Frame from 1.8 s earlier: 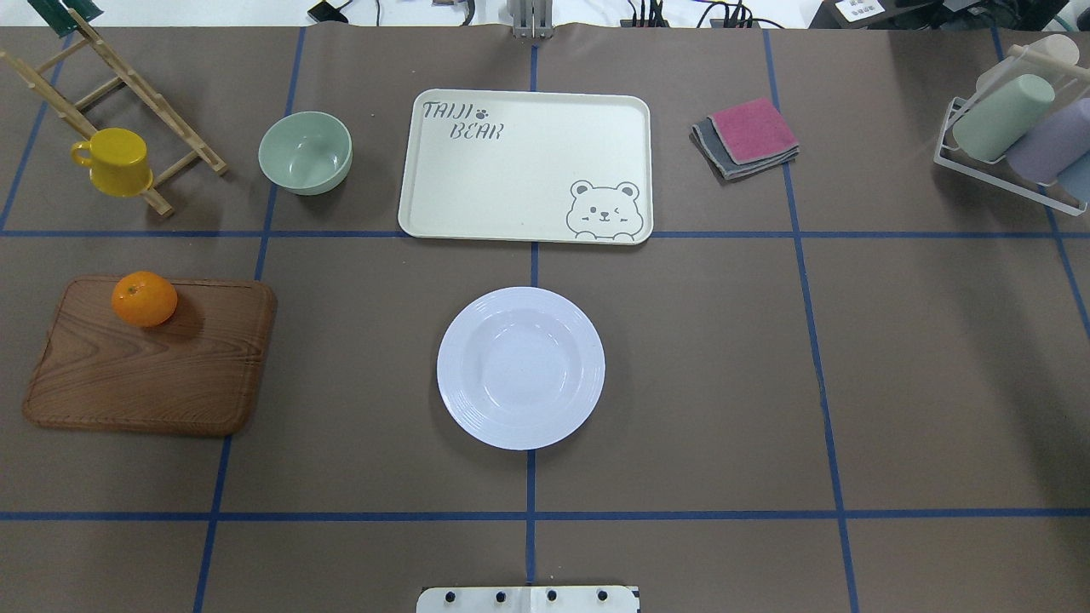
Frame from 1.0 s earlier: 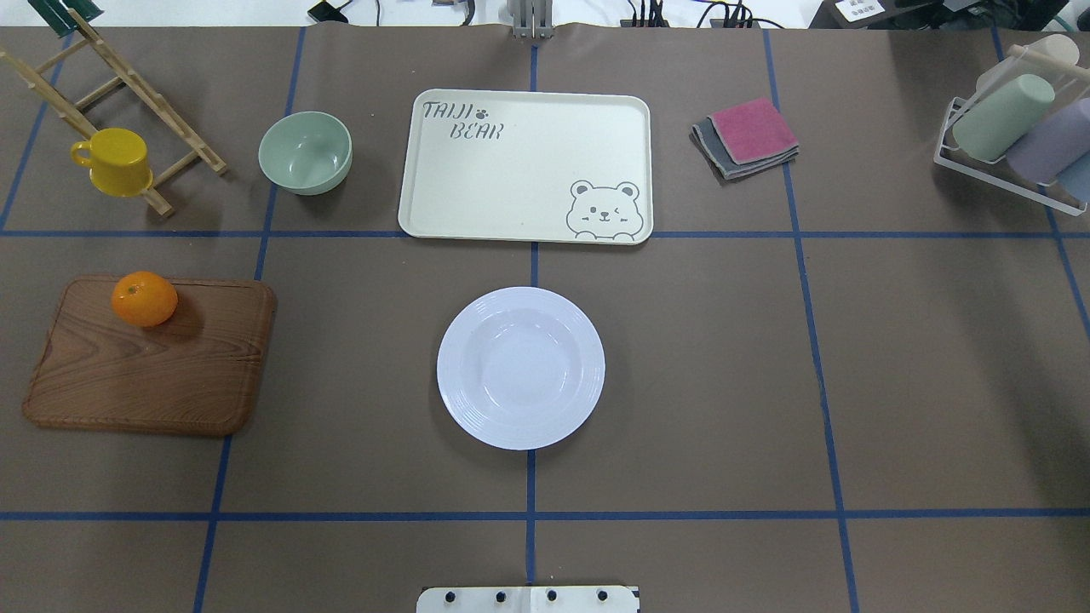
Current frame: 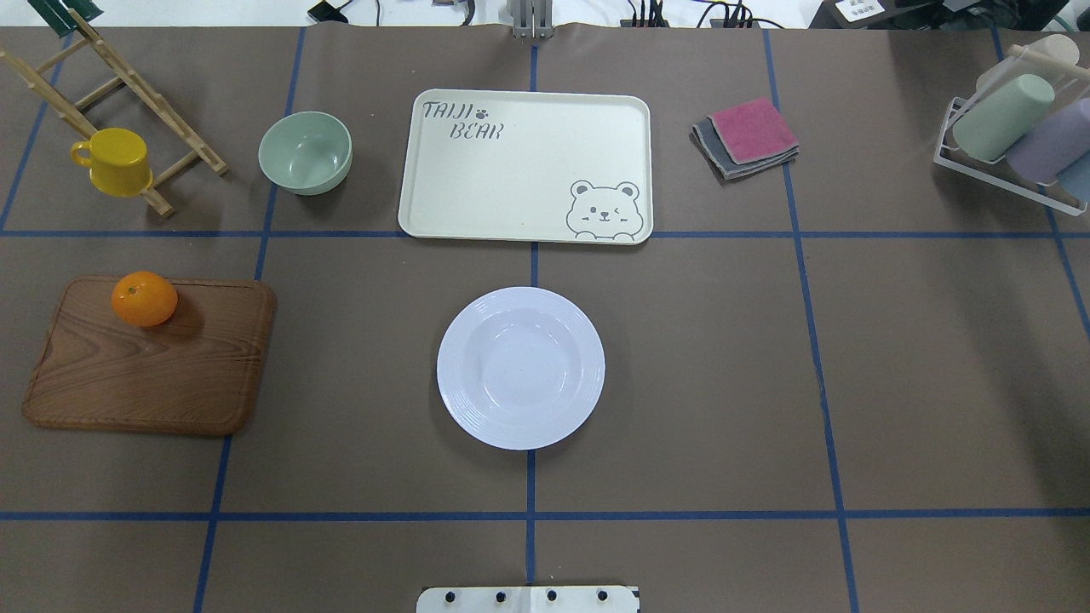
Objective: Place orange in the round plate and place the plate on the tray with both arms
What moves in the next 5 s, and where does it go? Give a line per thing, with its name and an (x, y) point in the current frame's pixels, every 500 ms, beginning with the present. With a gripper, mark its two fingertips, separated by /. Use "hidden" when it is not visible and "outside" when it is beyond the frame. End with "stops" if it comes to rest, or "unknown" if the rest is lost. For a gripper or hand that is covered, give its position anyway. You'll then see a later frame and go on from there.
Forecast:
orange: (145, 300) (145, 300) (145, 300) (145, 300) (145, 300) (145, 300) (145, 300) (145, 300) (155, 297) (243, 290) (380, 315)
robot's left gripper: outside outside outside outside outside/(38, 220) (87, 253)/(140, 284) (104, 276)/(154, 308) (115, 285)/(163, 317) (127, 287)/(172, 318) (220, 273)/(259, 288) (392, 312)/(439, 319)
robot's right gripper: outside outside outside outside outside (1088, 238)/outside (1066, 255)/outside (1060, 257)/(1086, 209) (1057, 255)/(1084, 207) stops

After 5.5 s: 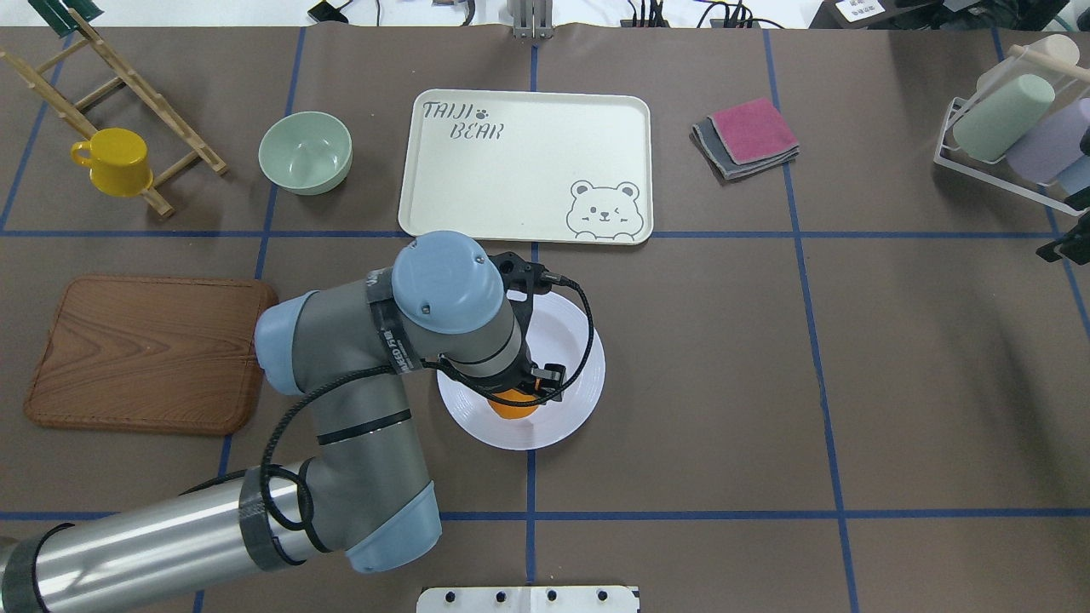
orange: (513, 392) (530, 390) (531, 381) stops
robot's left gripper: (489, 383)/(541, 394) (509, 384)/(557, 396) (505, 372)/(557, 385) (440, 302)/(504, 321) (211, 238)/(267, 269) (83, 174)/(132, 208) (32, 140)/(79, 176) stops
robot's right gripper: (1044, 255)/(1069, 207) (1041, 256)/(1065, 209) (1039, 257)/(1063, 209) (1030, 247)/(1058, 200) (958, 241)/(1004, 212) (811, 246)/(862, 245) (663, 288)/(708, 309) (598, 329)/(633, 355) (597, 341)/(626, 368) (593, 343)/(618, 375) (570, 340)/(592, 370)

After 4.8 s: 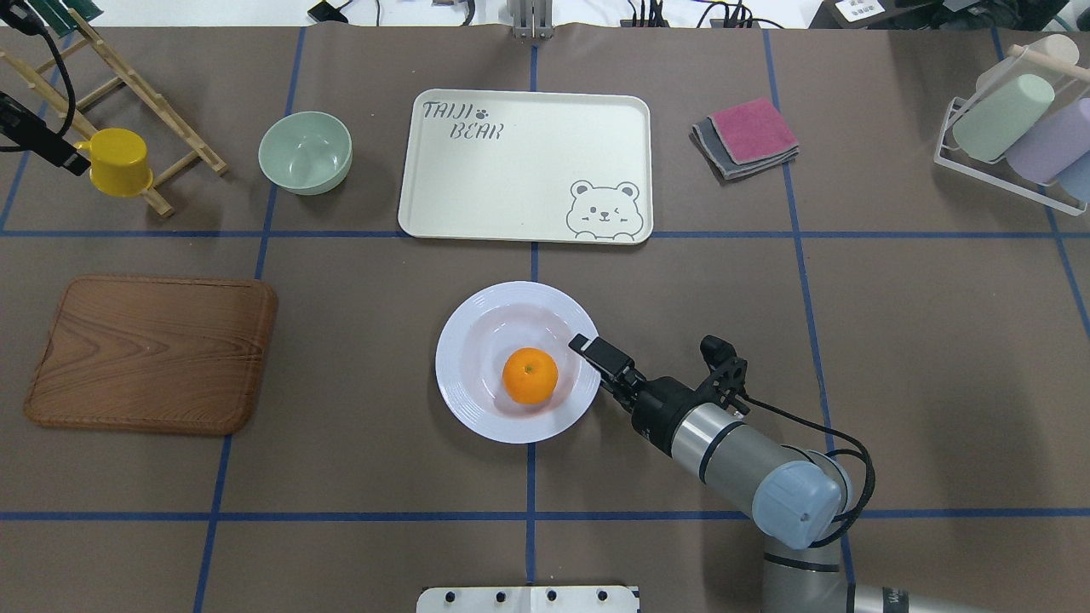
orange: (530, 375) (525, 372) (511, 351) (494, 280) (499, 196) (515, 129) (519, 131) stops
white round plate: (519, 361) (513, 358) (505, 351) (503, 295) (511, 214) (522, 144) (523, 147) stops
robot's left gripper: (34, 132)/(81, 168) (34, 132)/(81, 168) (34, 132)/(81, 167) (34, 131)/(82, 167) (33, 131)/(81, 168) (32, 130)/(80, 167) (33, 127)/(82, 164) (33, 127)/(82, 164) (33, 126)/(82, 163) (16, 137)/(64, 177) outside/(20, 171)
robot's right gripper: (575, 341)/(599, 372) (569, 340)/(589, 366) (574, 348)/(577, 351) (568, 309)/(569, 311) (583, 203)/(583, 206) (576, 156)/(577, 158) (572, 157)/(576, 168) (588, 155)/(601, 205) (616, 177)/(650, 215) (755, 158)/(805, 163) (920, 181)/(970, 152)

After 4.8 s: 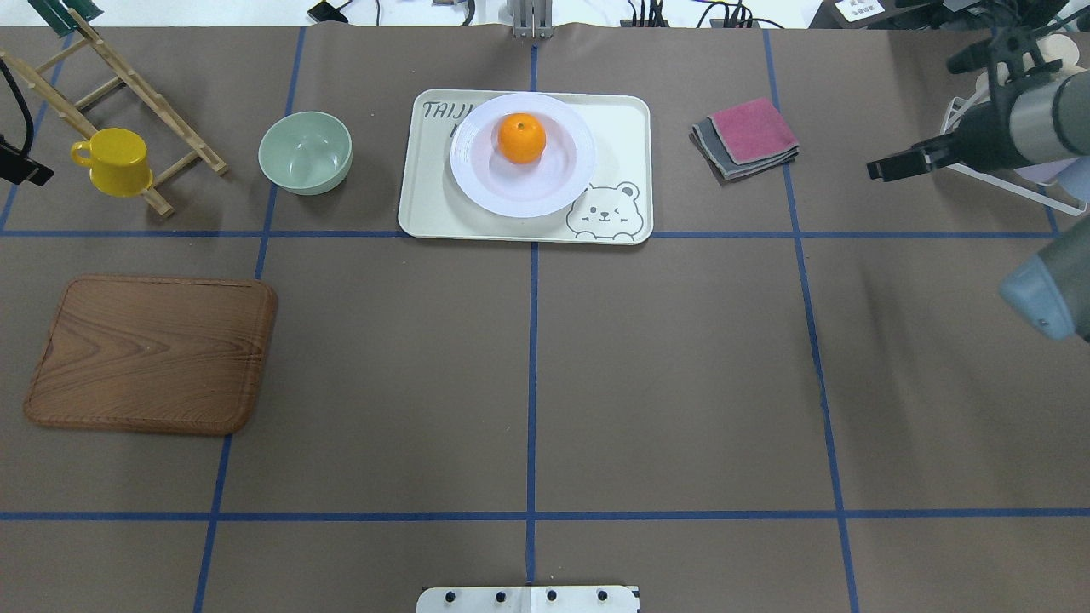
robot's left gripper: outside/(45, 177) outside outside outside outside outside outside outside stops
robot's right gripper: (861, 169)/(913, 150) (1000, 186)/(1045, 149) (1088, 168)/outside outside outside outside outside outside outside outside outside

